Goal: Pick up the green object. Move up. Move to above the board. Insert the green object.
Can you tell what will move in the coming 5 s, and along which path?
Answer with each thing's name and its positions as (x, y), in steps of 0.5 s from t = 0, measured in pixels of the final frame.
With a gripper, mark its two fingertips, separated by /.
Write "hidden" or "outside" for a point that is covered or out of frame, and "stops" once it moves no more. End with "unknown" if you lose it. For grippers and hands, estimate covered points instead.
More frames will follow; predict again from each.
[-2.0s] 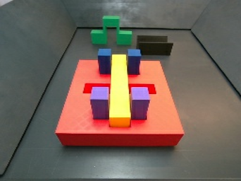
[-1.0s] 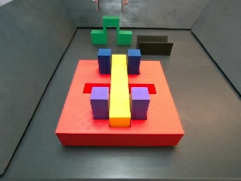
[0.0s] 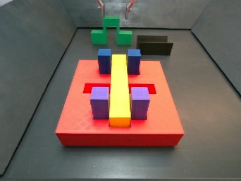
green arch-shaped block: (111, 31) (111, 31) (111, 31) (110, 30) (110, 30) (111, 29) (111, 30) (112, 11) hidden hidden hidden
gripper: (126, 17)/(104, 16) (122, 20)/(100, 18) (120, 27)/(99, 25) (115, 26)/(105, 26) (116, 26)/(106, 26) (115, 26)/(106, 26) (116, 26)/(107, 26) (117, 6)/(106, 5) outside outside outside

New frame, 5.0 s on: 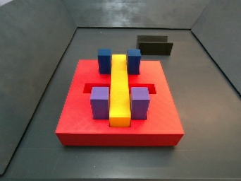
green arch-shaped block: hidden (115, 1) (119, 8) (126, 19) (130, 30) (128, 40) (126, 51) (127, 53) (127, 56) (122, 57) (119, 59)
gripper: outside outside outside (131, 3)/(108, 6) (143, 24)/(121, 26) (140, 38)/(119, 38) (135, 45)/(116, 45) (136, 47)/(117, 47) (134, 52)/(115, 53) (133, 53)/(114, 53) (128, 55)/(109, 54)

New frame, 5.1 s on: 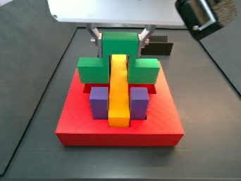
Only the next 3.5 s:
green arch-shaped block: (119, 60) (123, 63) (123, 69) (124, 70) (122, 70) (119, 72) (122, 75) (121, 84)
gripper: (128, 55)/(109, 55) (132, 59)/(114, 59) (132, 65)/(114, 65) (132, 66)/(114, 65) (132, 66)/(114, 65) (128, 69)/(110, 68) (131, 72)/(113, 71) (129, 82)/(113, 81)

